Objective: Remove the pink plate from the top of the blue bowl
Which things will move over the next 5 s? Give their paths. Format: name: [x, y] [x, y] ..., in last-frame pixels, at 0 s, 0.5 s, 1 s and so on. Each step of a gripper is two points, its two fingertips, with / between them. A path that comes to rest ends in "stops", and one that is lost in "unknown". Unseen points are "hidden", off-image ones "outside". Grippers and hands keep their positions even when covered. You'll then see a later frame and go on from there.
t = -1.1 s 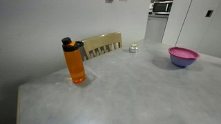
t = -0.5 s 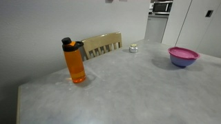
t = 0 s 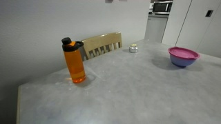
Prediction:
gripper: outside [209, 28]/[205, 27] [193, 39]/[185, 42] [192, 40]/[184, 43] [196, 43]/[189, 47] [190, 47]/[184, 51] [184, 50]/[179, 55] [180, 53]/[176, 58] [178, 55]/[176, 57] [177, 55]/[177, 56] [179, 50]/[178, 51]

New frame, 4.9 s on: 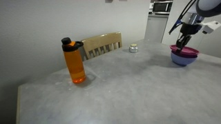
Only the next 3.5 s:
pink plate: [184, 50] [179, 44] [157, 48] [152, 59] [153, 68] [152, 70] [151, 72] [150, 73]
gripper: [179, 52]/[178, 52] [172, 44]/[171, 45] [152, 43]/[151, 44] [144, 53]/[143, 54] [145, 65]/[143, 65] [142, 66]/[140, 67] [144, 62]/[137, 64] [147, 47]/[138, 49]

